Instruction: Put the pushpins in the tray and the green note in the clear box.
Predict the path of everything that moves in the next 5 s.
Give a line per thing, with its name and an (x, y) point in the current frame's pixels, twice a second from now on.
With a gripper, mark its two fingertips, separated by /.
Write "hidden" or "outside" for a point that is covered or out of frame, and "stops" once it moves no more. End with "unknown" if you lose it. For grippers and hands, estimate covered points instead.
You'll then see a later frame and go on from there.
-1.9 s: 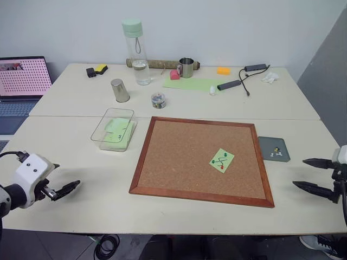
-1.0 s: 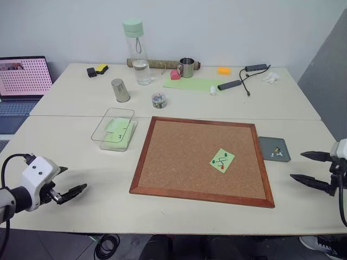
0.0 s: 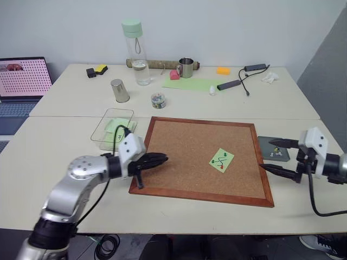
green pushpin: (226, 154) (226, 154) (226, 154) (225, 153) (227, 148) (247, 147) (268, 146) (274, 148) stops
red pushpin: (222, 167) (222, 167) (222, 167) (222, 167) (222, 167) (222, 167) (222, 167) (222, 167) (222, 167) (222, 167) (227, 161)
left gripper: (168, 159)/(166, 155) (197, 161)/(196, 159) stops
right gripper: (259, 165)/(268, 142) (227, 158)/(236, 139) (222, 158)/(228, 146) (222, 153)/(224, 150) (225, 148)/(226, 146) (245, 147)/(245, 145) (265, 145)/(265, 143) (239, 162)/(243, 151) (222, 169)/(226, 158) (220, 167)/(222, 162) (225, 161)/(226, 159)

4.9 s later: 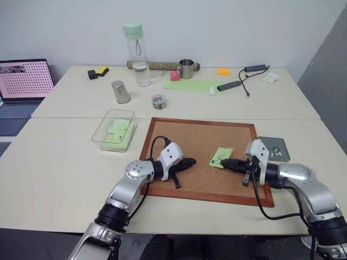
red pushpin: (222, 163) (246, 154) (270, 145) hidden hidden (267, 143) stops
green pushpin: (214, 161) (214, 161) (214, 161) (214, 161) (214, 161) (213, 161) (212, 158) (216, 155) (212, 155) (206, 158) (205, 158)
green paper note: (221, 158) (221, 158) (222, 159) (222, 159) (222, 159) (222, 159) (221, 156) (225, 149) (220, 145) (216, 148) (211, 156)
left gripper: (197, 161)/(196, 160) (197, 161)/(196, 160) (198, 161)/(197, 160) (198, 161)/(197, 160) (198, 161)/(197, 160) (198, 161)/(197, 160) (198, 162)/(197, 160) (196, 144)/(192, 140) (210, 143)/(201, 136) (218, 142)/(208, 137) (208, 134)/(200, 130)
right gripper: (220, 163)/(221, 161) (245, 154)/(245, 152) (269, 145)/(268, 142) (243, 155)/(249, 141) (220, 162)/(227, 146) (210, 162)/(215, 154) (209, 158)/(212, 155) (214, 155)/(215, 153) (210, 156)/(210, 154) (204, 160)/(205, 157) (203, 159)/(204, 157)

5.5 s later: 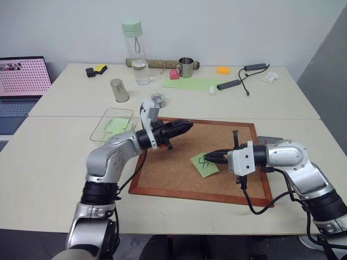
green pushpin: (204, 157) (205, 156) (205, 154) (203, 154) (212, 150) (263, 134) (271, 140) (271, 147) hidden hidden hidden
green paper note: (204, 165) (205, 164) (205, 163) (204, 161) (204, 158) (200, 154) (199, 153) (186, 148) (143, 128) (120, 121) (122, 127)
left gripper: (194, 123)/(189, 121) (197, 157)/(188, 146) (207, 164)/(197, 156) (208, 161)/(200, 157) (207, 159)/(200, 157) (204, 155)/(197, 153) (202, 154)/(196, 152) (189, 149)/(184, 148) (147, 130)/(143, 129) (122, 119)/(115, 117) (123, 122)/(110, 117)
right gripper: (203, 158)/(203, 156) (204, 157)/(204, 154) (204, 156)/(204, 153) (202, 155)/(202, 152) (211, 151)/(211, 148) (261, 134)/(262, 132) (270, 140)/(271, 138) (258, 143)/(261, 133) (224, 136)/(230, 113) (207, 137)/(210, 112) (206, 139)/(210, 114)

